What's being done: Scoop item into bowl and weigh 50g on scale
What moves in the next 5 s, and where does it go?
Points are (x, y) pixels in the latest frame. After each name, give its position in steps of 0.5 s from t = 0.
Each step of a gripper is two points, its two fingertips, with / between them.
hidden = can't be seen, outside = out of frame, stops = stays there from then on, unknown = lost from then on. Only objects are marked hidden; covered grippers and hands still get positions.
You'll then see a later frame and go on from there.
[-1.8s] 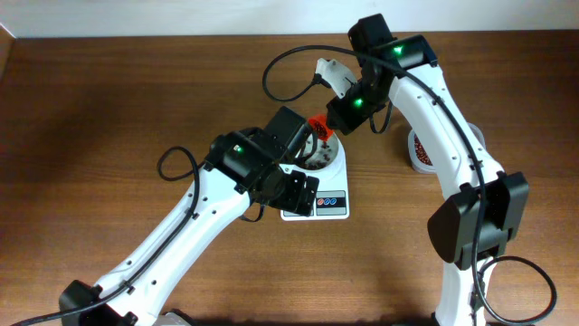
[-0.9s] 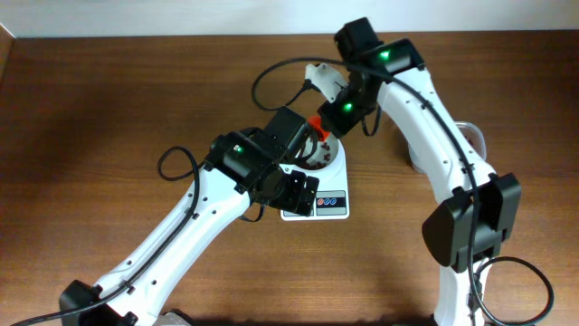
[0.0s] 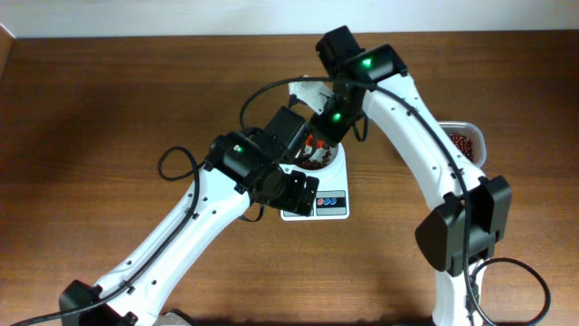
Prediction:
red plastic scoop: (318, 137) (316, 136) (338, 124) (415, 118) (451, 141) (459, 148) (462, 146) (463, 142) (462, 138) (457, 133) (418, 130)
robot's right gripper: (318, 134)/(318, 134) (317, 134)/(318, 134) (325, 125)/(325, 125) (422, 115)/(422, 115) (464, 145)/(464, 145) (447, 145)/(448, 145) (466, 146)/(466, 146) (469, 141)/(469, 141) (468, 139)/(468, 139) (465, 134)/(465, 135) (427, 125)/(427, 125)

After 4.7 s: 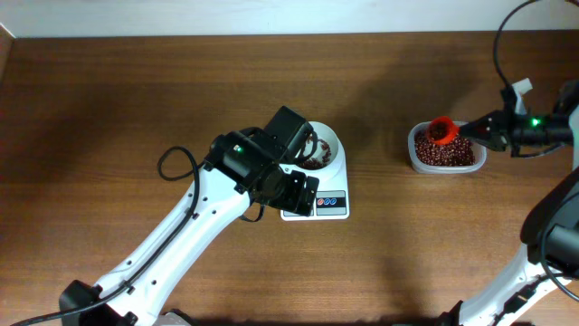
red plastic scoop: (453, 130) (394, 129) (349, 125) (330, 128) (327, 123) (328, 126) hidden hidden hidden (381, 121) (452, 126)
robot's right gripper: (459, 131)/(459, 131) (400, 125)/(400, 125) (349, 129)/(349, 129) (336, 128)/(336, 128) (330, 123)/(330, 123) (332, 127)/(332, 127) (325, 121)/(325, 121) (322, 125)/(322, 125) (322, 131)/(322, 131) (384, 115)/(384, 115) (458, 126)/(472, 128)

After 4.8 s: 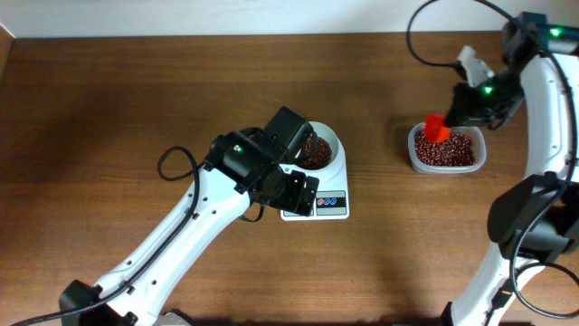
red plastic scoop: (443, 124) (465, 129) (466, 129) (464, 135) (450, 142) (464, 147) (436, 136) (404, 126) (355, 118) (335, 115) (330, 119)
robot's right gripper: (446, 124)/(446, 124) (466, 127)/(467, 127) (467, 127)/(467, 127) (463, 135)/(463, 135) (445, 141)/(445, 141) (467, 146)/(467, 146) (468, 139)/(468, 139) (400, 126)/(400, 126) (341, 114)/(341, 114) (339, 120)/(339, 120) (337, 118)/(337, 118)

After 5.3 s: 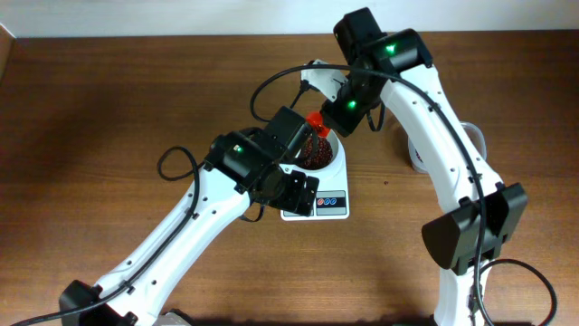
red plastic scoop: (324, 121) (324, 121) (327, 120) (358, 116) (457, 116) (453, 145) (453, 145) (454, 146) stops
robot's right gripper: (327, 123)/(328, 123) (327, 123)/(328, 123) (327, 123)/(327, 123) (359, 112)/(359, 112) (464, 118)/(464, 118) (455, 147)/(455, 147) (449, 147)/(461, 150) (450, 110)/(465, 113) (457, 146)/(457, 146) (455, 138)/(458, 138) (404, 136)/(422, 135)

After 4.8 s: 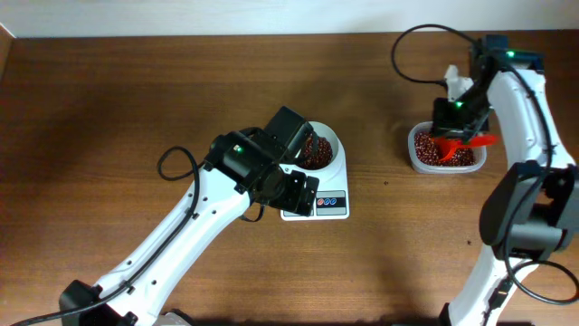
robot's left gripper: (261, 189)/(308, 201) (261, 189)/(308, 201) (261, 190)/(308, 201) (265, 192)/(312, 202) (275, 185)/(320, 198) (271, 184)/(317, 191) stops
robot's right gripper: (430, 135)/(442, 136) (392, 137)/(431, 134) (391, 119)/(429, 116) (391, 119)/(429, 116) (391, 119)/(429, 116) (391, 119)/(429, 116) (391, 119)/(429, 116) (391, 119)/(429, 116) (391, 119)/(429, 116) (391, 119)/(429, 116) (390, 92)/(437, 79)

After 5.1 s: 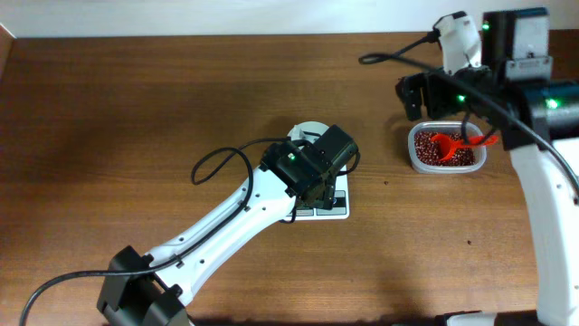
robot's left gripper: (271, 184)/(317, 191) (271, 184)/(317, 191) (271, 184)/(317, 191) (271, 184)/(317, 191) (271, 184)/(317, 191) (271, 184)/(317, 191) (271, 183)/(317, 191) (263, 181)/(313, 186) (179, 271)/(225, 256) (179, 194)/(216, 177) (164, 207)/(206, 195)
robot's right gripper: (399, 90)/(450, 73) (375, 141)/(413, 122) (397, 195)/(436, 189) (400, 216)/(441, 213) (402, 203)/(450, 191) stops

